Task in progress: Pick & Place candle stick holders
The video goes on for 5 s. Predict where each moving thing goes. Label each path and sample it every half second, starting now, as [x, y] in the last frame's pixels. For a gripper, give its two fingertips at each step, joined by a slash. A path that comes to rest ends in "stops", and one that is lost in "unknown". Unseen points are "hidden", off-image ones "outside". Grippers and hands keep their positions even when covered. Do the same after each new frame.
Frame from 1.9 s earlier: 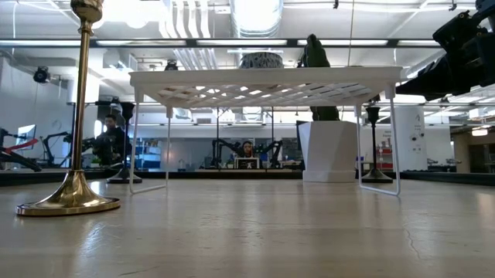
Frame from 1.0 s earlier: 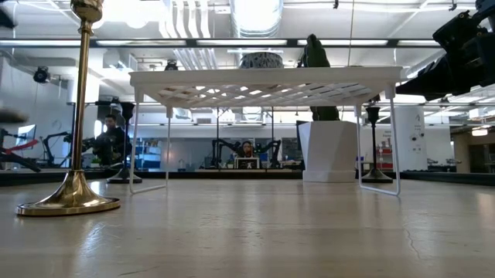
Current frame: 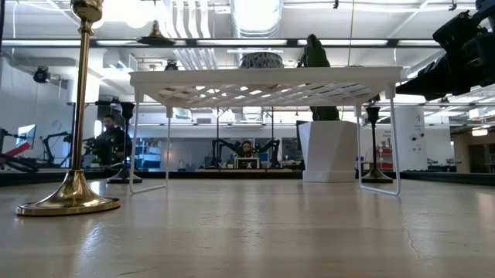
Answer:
gold candlestick holder: [155, 25] [182, 28] [208, 31] [237, 32] [269, 31] [276, 28] [288, 36] [257, 39] [234, 37] [218, 38] [213, 44]
robot's left gripper: outside outside [211, 9]/[211, 9] [243, 5]/[243, 4] [270, 5]/[270, 4] outside [288, 4]/[287, 3] [262, 17]/[262, 16] [239, 13]/[239, 12] [222, 17]/[222, 16] [218, 26]/[218, 25]

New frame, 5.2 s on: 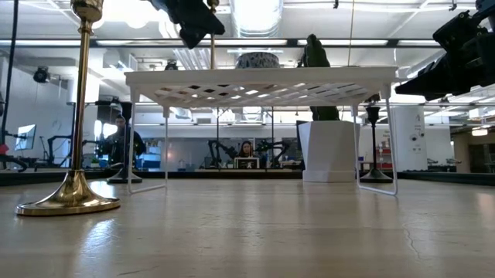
robot's left gripper: [218, 27]/[218, 26] [230, 38]/[230, 37] [227, 35]/[227, 34] [227, 39]/[225, 32] [209, 28]/[203, 13] outside outside outside outside outside outside
robot's right gripper: [395, 93]/[395, 93] [395, 93]/[395, 93] [395, 93]/[395, 93] [395, 93]/[395, 93] [395, 93]/[395, 93] [395, 93]/[395, 93] [386, 34]/[386, 34] outside outside outside outside

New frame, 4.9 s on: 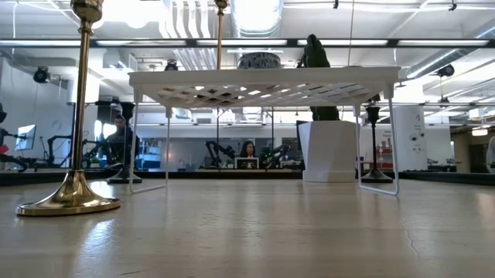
gold candlestick holder: hidden hidden hidden hidden hidden hidden hidden [306, 37] [306, 43] [308, 47] [306, 48]
robot's right gripper: outside outside outside outside outside outside outside [293, 19]/[293, 20] [295, 32]/[295, 33] [296, 37]/[296, 37] [294, 41]/[294, 42]

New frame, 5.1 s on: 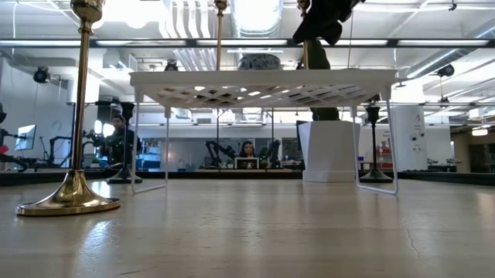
robot's left gripper: outside outside outside [142, 5]/outside [138, 62]/[144, 56] [114, 80]/[122, 75] [109, 117]/[118, 115] [109, 135]/[119, 134] [122, 128]/[134, 128] [126, 125]/[138, 125] [136, 123]/[137, 123]
robot's right gripper: [294, 41]/[294, 42] [294, 36]/[294, 45] [306, 25]/[306, 39] outside/[367, 7] outside/[390, 9] [396, 20]/[395, 27] [395, 25]/[395, 29] [393, 26]/[394, 30] [390, 23]/[390, 27] stops

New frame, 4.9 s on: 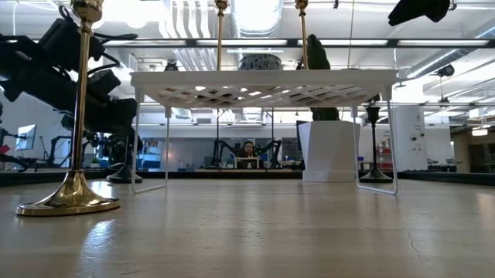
black candlestick holder: [128, 143] [131, 126] [136, 72] [140, 18] [178, 28] [189, 38] [190, 42] [191, 42] [192, 42] [192, 45] [190, 49]
robot's left gripper: [134, 124]/[135, 124] [144, 117]/[145, 117] [140, 52]/[140, 51] outside outside [198, 9]/[198, 8] [195, 16]/[195, 15] [197, 12]/[196, 11] [197, 15]/[197, 14] [196, 25]/[196, 24] [195, 30]/[194, 26]

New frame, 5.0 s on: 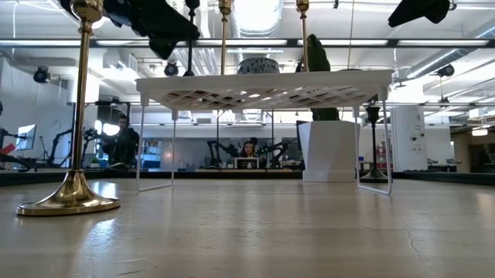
robot's left gripper: [195, 30]/[194, 26] [177, 31]/[173, 18] [133, 35]/[131, 23] [110, 35]/[111, 25] [109, 34]/[110, 26] [109, 34]/[111, 27] [112, 29]/[113, 25] stops
robot's right gripper: [389, 24]/[389, 26] [389, 24]/[389, 26] [389, 24]/[389, 26] [409, 67]/[411, 69] [393, 103]/[396, 104] [385, 122]/[397, 125] [378, 130]/[390, 130] [370, 134]/[381, 134] [362, 135]/[369, 136] [363, 145]/[364, 145] [366, 138]/[366, 138]

